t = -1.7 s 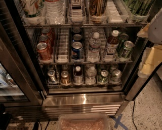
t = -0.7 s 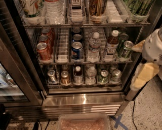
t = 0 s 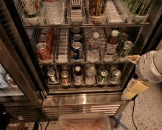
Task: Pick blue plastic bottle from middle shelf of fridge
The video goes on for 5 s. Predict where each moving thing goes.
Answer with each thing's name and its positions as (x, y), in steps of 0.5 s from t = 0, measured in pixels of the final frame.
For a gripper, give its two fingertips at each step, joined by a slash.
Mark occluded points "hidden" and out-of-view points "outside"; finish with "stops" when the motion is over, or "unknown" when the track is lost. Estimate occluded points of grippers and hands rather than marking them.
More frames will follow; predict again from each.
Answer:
robot gripper: (124, 98)/(126, 57) (121, 97)/(125, 57) (116, 94)/(125, 56) (111, 86)/(128, 55) (108, 80)/(129, 54) (107, 76)/(131, 55) (104, 77)/(129, 54) (100, 77)/(126, 52) (98, 75)/(125, 51) (97, 70)/(123, 50) (100, 61)/(118, 50)

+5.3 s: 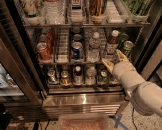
robot gripper: (102, 59)/(117, 50) (102, 59)/(119, 50) (102, 58)/(121, 50) (101, 56)/(120, 49) (100, 54)/(118, 48) (102, 53)/(120, 47) (102, 51)/(119, 45) (101, 50)/(119, 46) (101, 49)/(118, 46) (102, 49)/(118, 46) (102, 49)/(118, 46)

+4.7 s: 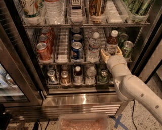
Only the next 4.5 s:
plastic tea bottle with blue label: (111, 46) (111, 45) (114, 43) (118, 41) (117, 41) (113, 42) (109, 42) (105, 42) (103, 45) (100, 49)
robot gripper: (102, 49)/(117, 46) (102, 49)/(118, 46) (105, 46)/(121, 45) (108, 43)/(125, 43) (106, 44)/(123, 43) (103, 47)/(120, 44) (99, 46)/(116, 43) (96, 47)/(112, 43) (94, 53)/(109, 45) (92, 60)/(105, 48)

